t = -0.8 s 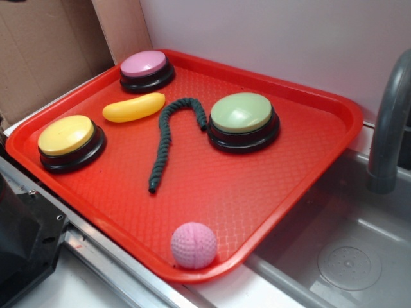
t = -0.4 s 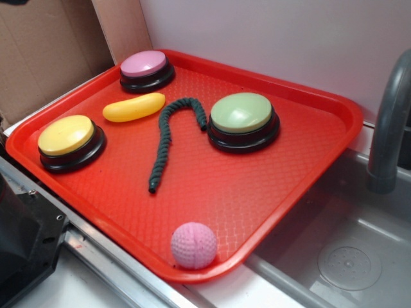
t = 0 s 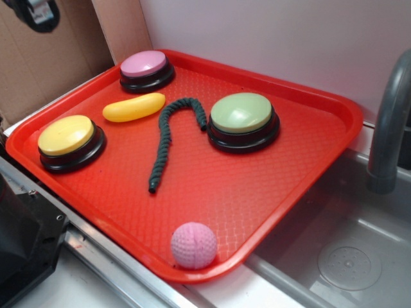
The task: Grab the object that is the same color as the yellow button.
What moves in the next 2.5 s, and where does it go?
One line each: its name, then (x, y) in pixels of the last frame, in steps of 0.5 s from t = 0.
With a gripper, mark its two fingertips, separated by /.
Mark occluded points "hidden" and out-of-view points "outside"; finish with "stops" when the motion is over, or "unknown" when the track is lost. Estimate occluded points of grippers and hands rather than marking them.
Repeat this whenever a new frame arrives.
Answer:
yellow toy banana: (134, 108) (134, 108) (134, 108) (134, 108) (132, 103) (117, 97)
robot's right gripper: (27, 2)/(50, 21) (83, 42)/(93, 68) (124, 78)/(130, 106) (134, 92)/(139, 116) (134, 96)/(137, 112) (113, 84)/(121, 97)

